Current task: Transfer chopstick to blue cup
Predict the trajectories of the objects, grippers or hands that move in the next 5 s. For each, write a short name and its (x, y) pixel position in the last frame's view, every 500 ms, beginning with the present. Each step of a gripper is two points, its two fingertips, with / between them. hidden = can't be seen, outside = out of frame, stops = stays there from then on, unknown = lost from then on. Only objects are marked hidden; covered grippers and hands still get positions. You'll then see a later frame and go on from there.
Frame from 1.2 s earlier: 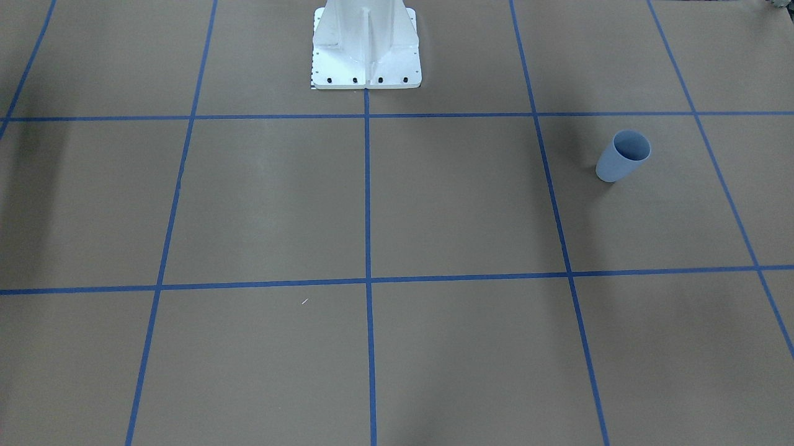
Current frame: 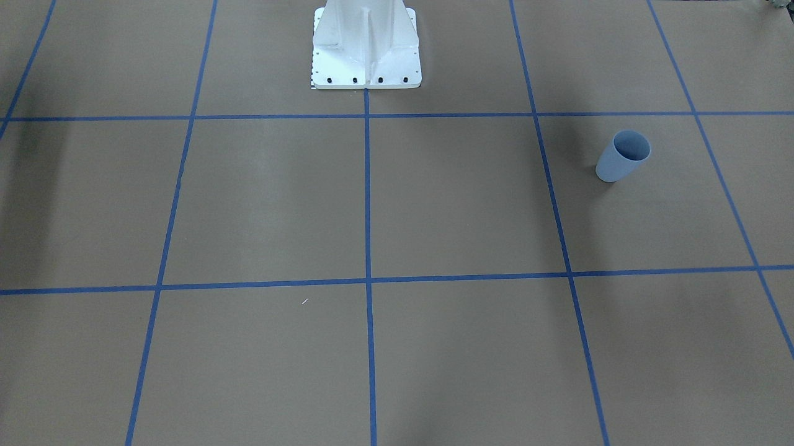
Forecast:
blue cup: (622, 156) (622, 156) (622, 156) (622, 156) (622, 156) (622, 156) (622, 156) (622, 156) (622, 156) (612, 161) (590, 173)
robot's left gripper: outside outside outside outside (755, 164)/(714, 165) (696, 157)/(659, 158) (673, 155)/(637, 155) (666, 153)/(630, 153) (659, 153)/(627, 153) (639, 154)/(637, 154) (626, 151)/(624, 151)

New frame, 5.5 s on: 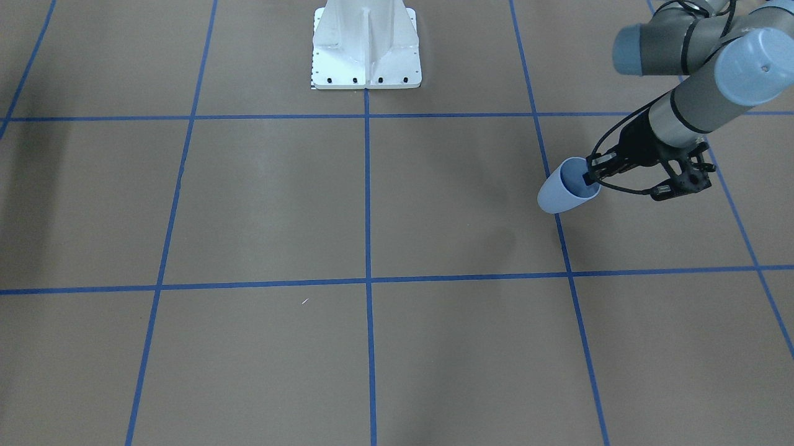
blue cup: (567, 186) (474, 215) (424, 227) (401, 229) (377, 232) (367, 233) stops
robot's left gripper: (587, 181)/(585, 181) (495, 209)/(493, 210) (414, 227)/(412, 228) (392, 230)/(390, 230) (391, 222)/(381, 227) (410, 212)/(368, 228) (447, 213)/(403, 228) (460, 207)/(416, 222) (464, 205)/(421, 219) (472, 204)/(429, 218) (473, 200)/(430, 212)

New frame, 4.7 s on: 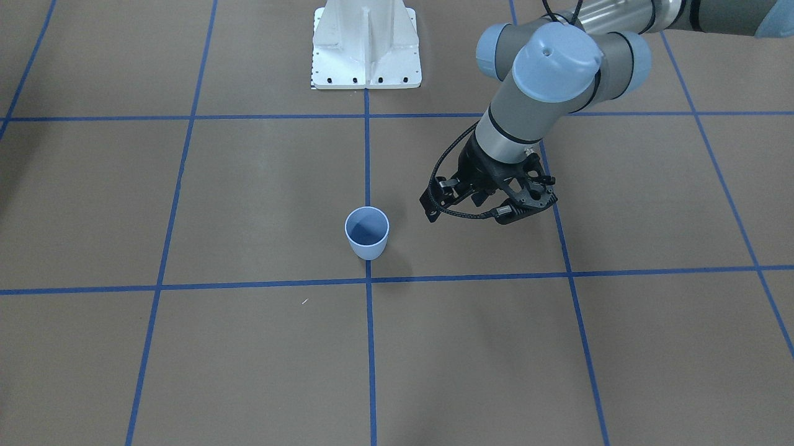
pink chopstick: hidden hidden hidden hidden hidden hidden hidden (132, 253) (236, 212) (339, 172) (354, 180)
robot's left gripper: (473, 203)/(431, 217) (472, 198)/(429, 210) (470, 194)/(427, 206) (470, 193)/(427, 204) (474, 188)/(430, 198) (504, 187)/(462, 197) (591, 195)/(549, 202) (685, 200)/(642, 202) (705, 199)/(663, 201) stops
robot's right gripper: outside outside outside outside outside outside outside (174, 181)/(168, 182) (305, 133)/(300, 133) (343, 119)/(338, 120) (357, 126)/(353, 126)

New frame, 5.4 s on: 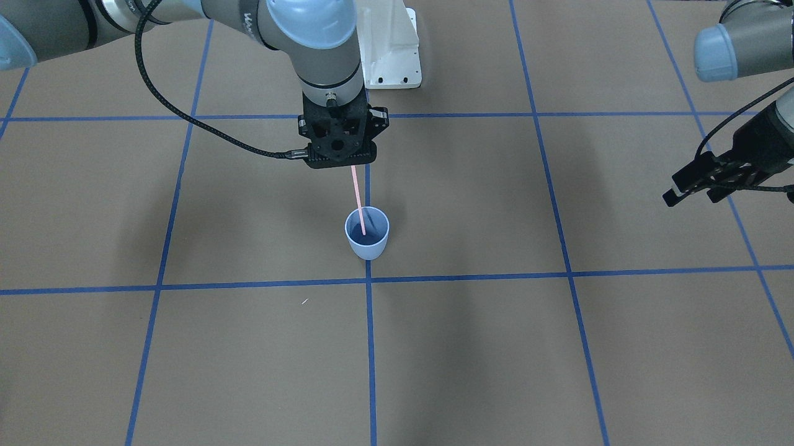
pink chopstick: (357, 191) (362, 196) (366, 202) stops
robot's left gripper: (708, 200)/(666, 202) (708, 199)/(667, 202) (708, 199)/(667, 202) (728, 200)/(688, 205) outside/(752, 200) outside outside outside outside outside outside
robot's right gripper: (355, 141)/(351, 142) (366, 164)/(360, 165) (387, 173)/(349, 182) (329, 185)/(273, 195) (193, 192)/(136, 203) (54, 192)/outside outside outside outside stops

